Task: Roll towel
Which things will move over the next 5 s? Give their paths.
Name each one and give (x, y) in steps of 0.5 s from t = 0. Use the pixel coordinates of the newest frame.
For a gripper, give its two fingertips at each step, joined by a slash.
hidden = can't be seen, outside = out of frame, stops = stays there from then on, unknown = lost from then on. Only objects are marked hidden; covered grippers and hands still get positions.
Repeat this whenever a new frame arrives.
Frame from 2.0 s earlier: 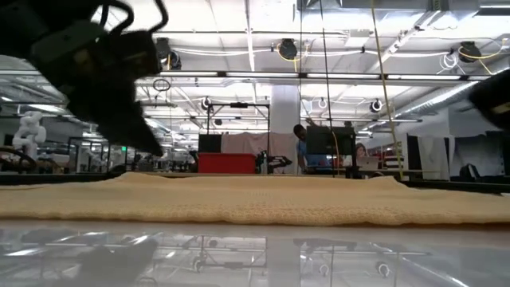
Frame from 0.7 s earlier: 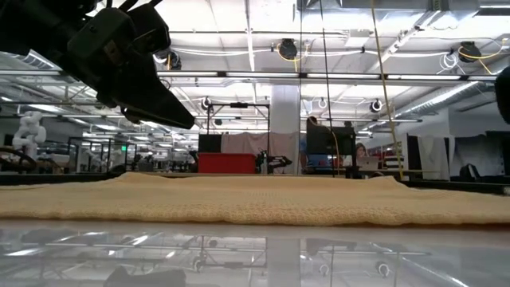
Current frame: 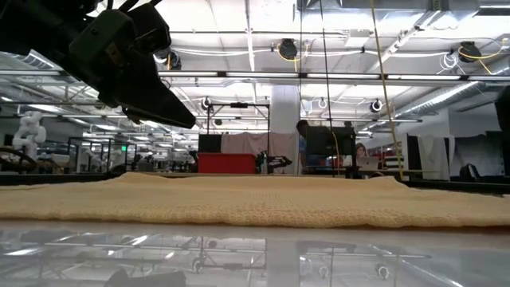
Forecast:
yellow towel: (255, 200) (255, 200) (261, 198) (274, 194) (284, 189) (285, 185) (275, 181) (269, 177) (273, 166) (267, 164) (267, 166)
robot's left gripper: (193, 124)/(192, 121) (198, 116)/(198, 112) (196, 107)/(194, 101) (60, 144)/(7, 131) (9, 152)/outside outside outside (192, 63)/(194, 55) (300, 102)/(331, 81) (317, 133)/(353, 129) (334, 143)/(336, 143)
robot's right gripper: outside outside outside outside (475, 134)/(475, 134) (451, 148)/(451, 148) (433, 139)/(433, 139) (404, 130)/(404, 130) (395, 98)/(395, 98) (390, 93)/(390, 93) (390, 93)/(390, 93)

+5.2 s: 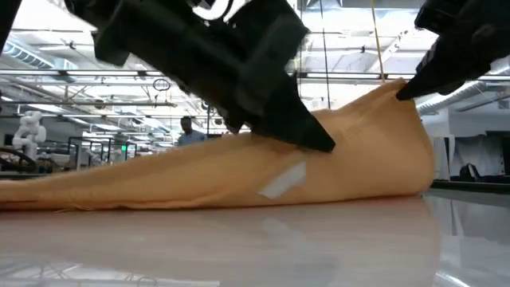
yellow towel: (267, 167) (254, 163) (244, 162) (245, 172) (244, 180) stops
robot's left gripper: (330, 144)/(330, 143) (305, 134)/(305, 133) (287, 163)/(288, 163) (287, 170)/(287, 170) (229, 193)/(227, 187) (165, 113)/(153, 102) (77, 155)/(61, 155) (36, 156)/(35, 156) (61, 147)/(56, 146) (43, 170)/(31, 168) (26, 166)/(25, 165)
robot's right gripper: (399, 98)/(399, 98) (465, 106)/(465, 106) (424, 117)/(424, 117) (422, 136)/(422, 136) (423, 137)/(423, 137) (430, 141)/(430, 141) (431, 141)/(431, 141) (436, 143)/(436, 143) (439, 144)/(439, 144) stops

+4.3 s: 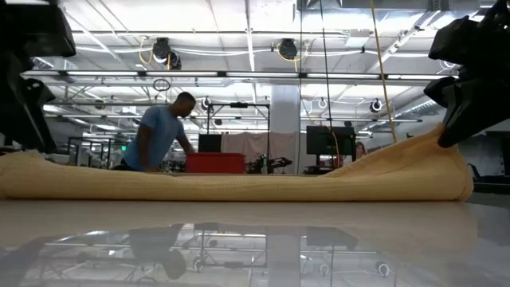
yellow towel: (243, 183) (244, 183) (245, 183) (245, 183) (245, 181) (249, 178) (271, 180) (270, 181) stops
robot's left gripper: (53, 151)/(37, 146) (31, 167)/(30, 166) (42, 158)/(35, 152) (27, 167)/(13, 159) (24, 148)/(23, 148) (44, 162)/(44, 162) (68, 184)/(67, 185) (89, 168)/(81, 174) (97, 164)/(76, 167) (97, 160)/(73, 154) (87, 183)/(57, 188)
robot's right gripper: (440, 144)/(440, 144) (442, 145)/(442, 145) (442, 145)/(442, 145) (442, 145)/(442, 145) (442, 145)/(442, 145) (444, 145)/(444, 145) (457, 143)/(457, 143) stops

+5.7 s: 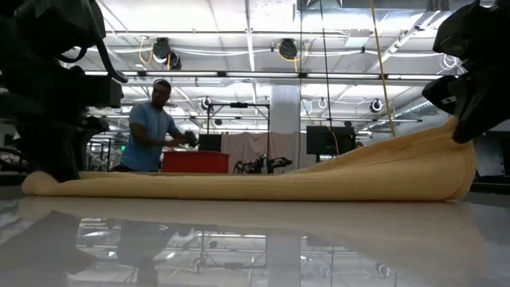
yellow towel: (273, 181) (261, 182) (249, 179) (237, 176) (225, 163) (214, 155) (217, 160) (217, 144) (241, 137) (242, 157) (241, 165)
robot's left gripper: (76, 189)/(71, 191) (69, 179)/(61, 180) (76, 161)/(66, 162) (57, 155)/(55, 155) (27, 58)/(25, 57) (58, 79)/(57, 78) (99, 112)/(98, 112) (45, 56)/(43, 55) outside (22, 91)/(20, 90) (11, 116)/(7, 115)
robot's right gripper: (455, 140)/(455, 140) (454, 140)/(454, 140) (448, 136)/(448, 136) (435, 131)/(435, 131) (465, 107)/(465, 107) (395, 84)/(395, 84) (369, 110)/(369, 110) (430, 103)/(430, 103) (450, 29)/(450, 29) (424, 124)/(424, 124) (400, 123)/(400, 123)

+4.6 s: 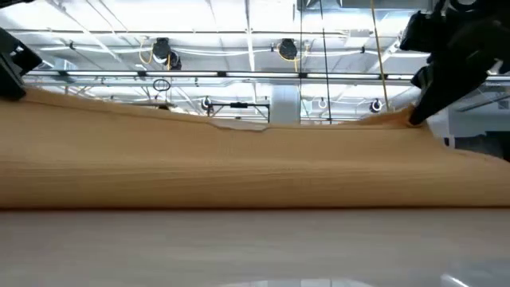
yellow towel: (241, 162) (241, 166) (250, 176) (254, 182) (255, 184) (255, 184) (255, 184) (255, 184) (250, 183) (245, 181) (240, 179)
robot's left gripper: (20, 96)/(18, 95) (24, 116)/(21, 115) (35, 149)/(33, 149) (45, 154)/(42, 154) (55, 123)/(45, 120) (36, 147)/(32, 143) (16, 179)/(14, 178) (71, 164)/(70, 164) (64, 164)/(64, 165) (88, 149)/(85, 148) (93, 144)/(92, 143)
robot's right gripper: (413, 122)/(413, 122) (401, 125)/(401, 125) (396, 145)/(396, 145) (394, 146)/(394, 146) (394, 146)/(394, 146) (394, 145)/(394, 145) (392, 144)/(392, 144) (384, 139)/(384, 139) (379, 133)/(379, 133) (374, 129)/(374, 129) (374, 135)/(374, 135)

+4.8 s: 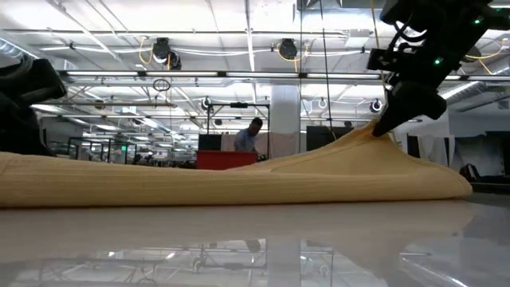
yellow towel: (241, 179) (238, 179) (235, 179) (231, 179) (227, 179) (225, 181) (217, 186) stops
robot's left gripper: (75, 186)/(73, 187) (120, 121)/(119, 118) (93, 204)/(90, 208) (48, 162)/(39, 165) (70, 168)/(63, 170) (56, 189)/(47, 193) (56, 189)/(47, 193) (56, 189)/(47, 193) (85, 132)/(82, 133) (197, 91)/(197, 88) (324, 140)/(328, 137)
robot's right gripper: (375, 133)/(375, 133) (374, 136)/(374, 136) (377, 140)/(377, 140) (360, 130)/(360, 130) (357, 131)/(357, 131) (364, 138)/(365, 137) (351, 116)/(351, 120) (348, 169)/(348, 169) (356, 196)/(356, 196) (326, 145)/(326, 145) (325, 171)/(325, 171)

